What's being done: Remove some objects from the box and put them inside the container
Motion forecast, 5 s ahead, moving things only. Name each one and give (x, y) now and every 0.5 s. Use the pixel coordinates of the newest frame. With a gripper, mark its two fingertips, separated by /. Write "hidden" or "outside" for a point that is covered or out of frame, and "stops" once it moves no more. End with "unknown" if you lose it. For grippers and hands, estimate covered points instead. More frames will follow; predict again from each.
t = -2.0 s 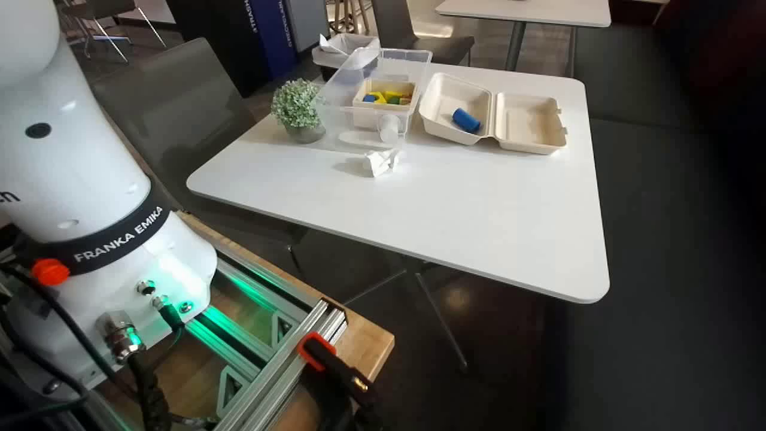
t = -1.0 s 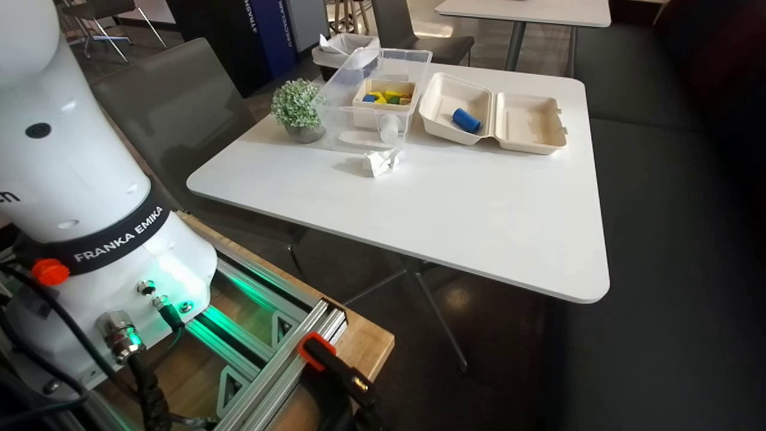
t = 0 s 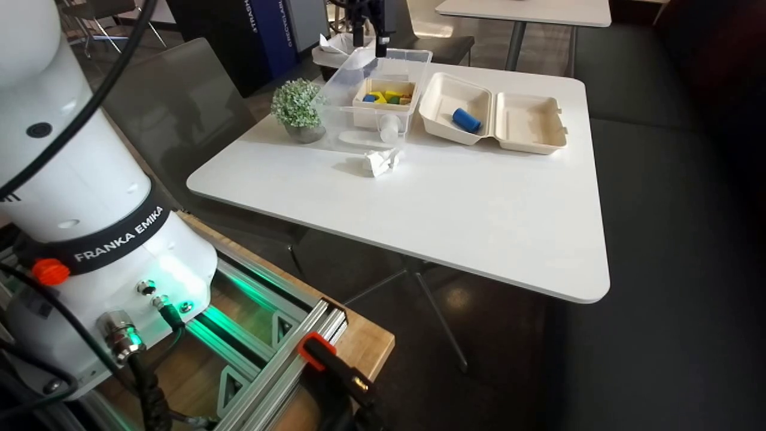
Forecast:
pale wooden cube: (405, 102) (405, 102) (405, 102) (405, 102) (405, 102) (405, 102) (405, 102) hidden hidden (406, 103) (414, 75)
gripper: (381, 57)/(360, 48) (384, 58)/(365, 48) (383, 72)/(379, 64) (383, 84)/(392, 77) (400, 95)/(407, 88) (401, 102)/(407, 96) (403, 104)/(409, 98) (406, 105)/(410, 98) (409, 104)/(411, 101) (409, 102)/(411, 98) (411, 72)/(414, 69)

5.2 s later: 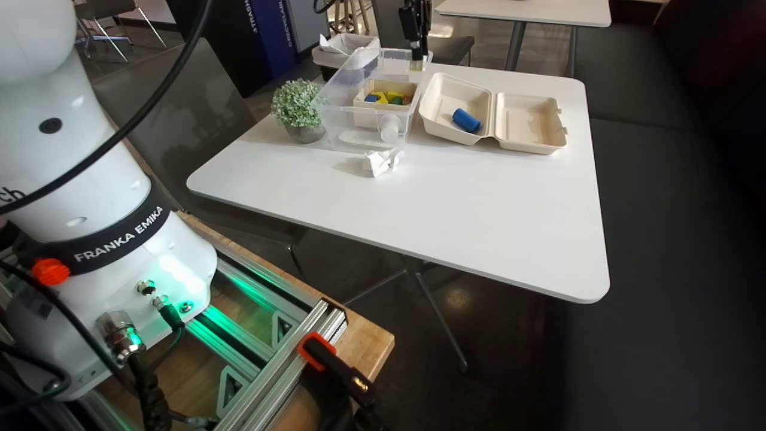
pale wooden cube: (418, 63) (436, 54) (443, 80) (450, 107) stops
gripper: (419, 60)/(423, 57) (437, 49)/(442, 45) (444, 59)/(448, 56) (449, 71)/(454, 65) (424, 60)/(431, 52) (408, 60)/(414, 55) (405, 83)/(410, 73) (405, 96)/(409, 87) (406, 103)/(409, 96) stops

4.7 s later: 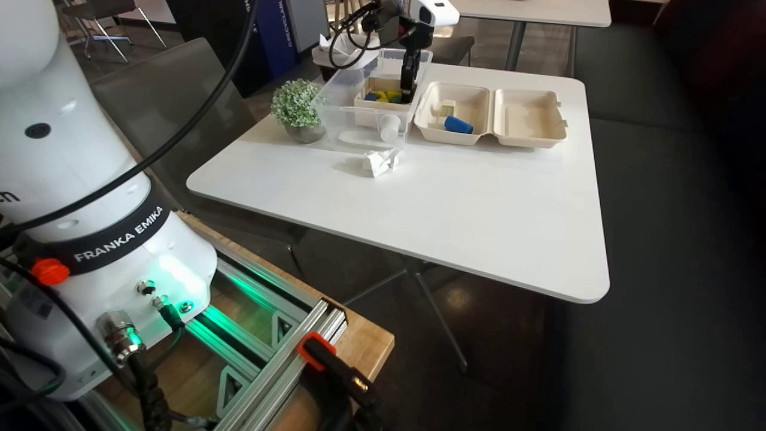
gripper: (406, 103)/(408, 96) (407, 102)/(408, 97) (406, 104)/(408, 100) (405, 109)/(407, 105) (404, 113)/(406, 105) (402, 116)/(405, 104) (401, 115)/(404, 105) (401, 116)/(404, 104) (401, 116)/(404, 105) (403, 114)/(403, 112) (403, 113)/(404, 112)

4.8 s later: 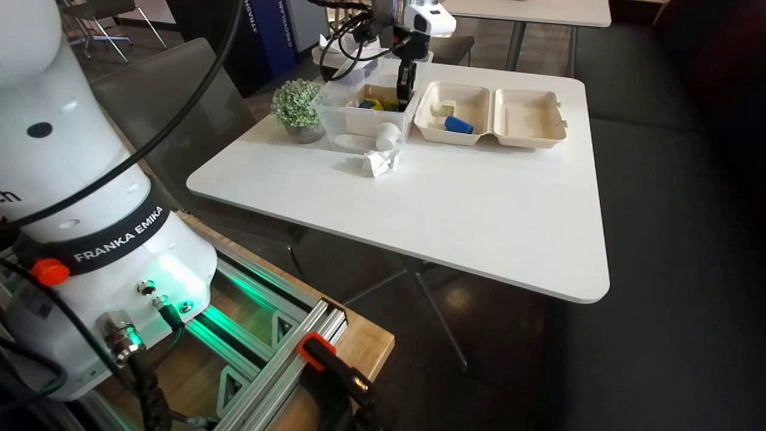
gripper: (403, 113)/(403, 112) (404, 114)/(404, 110) (401, 114)/(402, 102) (399, 114)/(401, 101) (397, 111)/(402, 96) (398, 117)/(403, 104) (402, 117)/(405, 109) (407, 116)/(408, 112) (405, 116)/(410, 102) (405, 118)/(410, 105) (403, 123)/(408, 109)

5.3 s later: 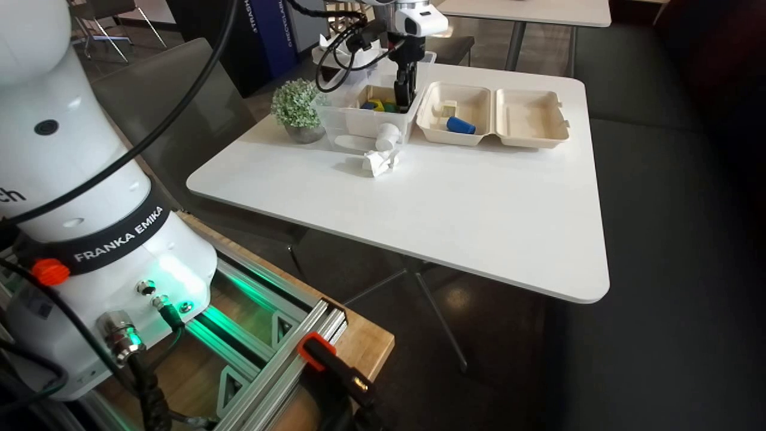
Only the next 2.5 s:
wooden block with red print: hidden (403, 87) (430, 41) (445, 71) (449, 114) (450, 116)
gripper: (405, 119)/(408, 112) (401, 92)/(404, 86) (427, 38)/(430, 32) (448, 39)/(452, 34) (453, 47)/(461, 34) (435, 32)/(439, 26)

